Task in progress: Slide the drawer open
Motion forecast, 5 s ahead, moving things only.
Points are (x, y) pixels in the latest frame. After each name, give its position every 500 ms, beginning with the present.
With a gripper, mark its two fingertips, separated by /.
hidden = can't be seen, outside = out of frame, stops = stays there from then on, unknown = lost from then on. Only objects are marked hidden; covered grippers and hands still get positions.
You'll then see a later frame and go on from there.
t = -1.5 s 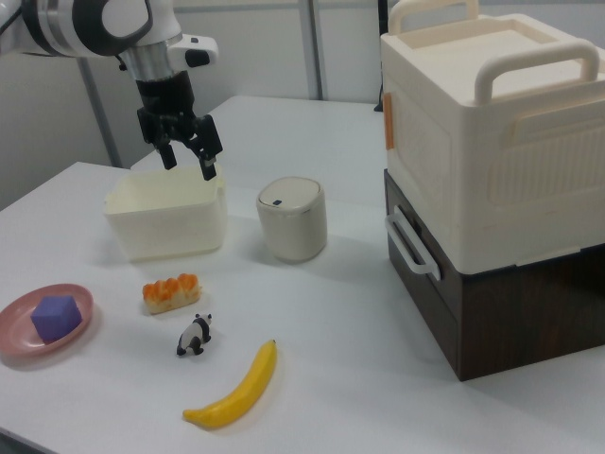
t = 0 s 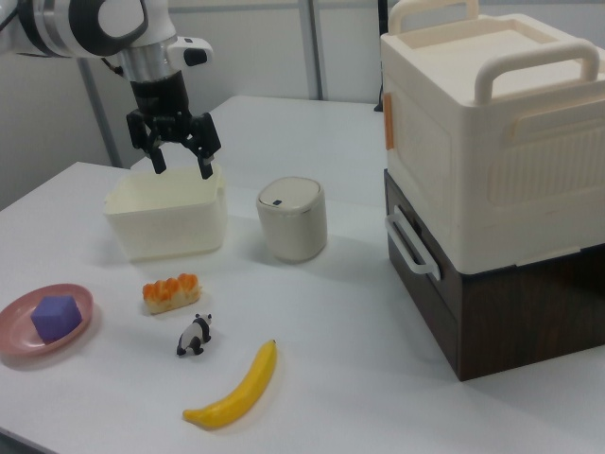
dark wooden drawer with white handle: (463, 241) (463, 241) (463, 241) (463, 241) (463, 241) (463, 241) (463, 241) (463, 241) (462, 242) (461, 242) (441, 247)
black robot gripper: (161, 172)/(207, 178) (211, 193)/(258, 189) (262, 214)/(309, 200) (312, 235)/(360, 210) (333, 244)/(379, 220) (352, 253)/(396, 229) (368, 261)/(411, 236) (379, 262)/(413, 241) (388, 259)/(411, 245) (397, 256)/(409, 249) (377, 260)/(388, 254)

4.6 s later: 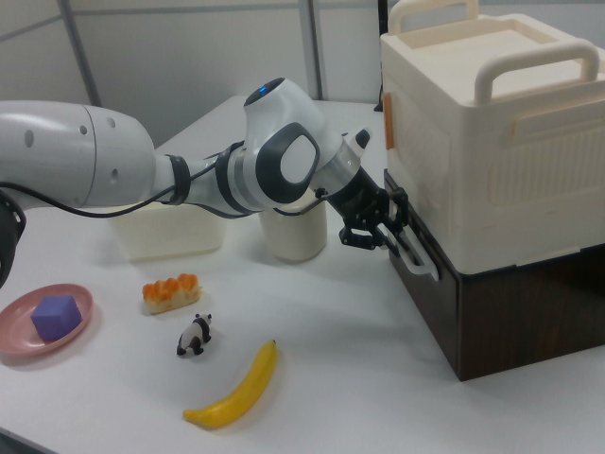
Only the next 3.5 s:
dark wooden drawer with white handle: (461, 242) (438, 248) (416, 253) (413, 254) stops
black robot gripper: (398, 255)/(408, 250) (374, 260)/(384, 255) (349, 265)/(360, 259) (312, 261)/(339, 249) (276, 257)/(317, 238) (220, 221)/(271, 211) (195, 191)/(241, 193) (189, 175)/(228, 186)

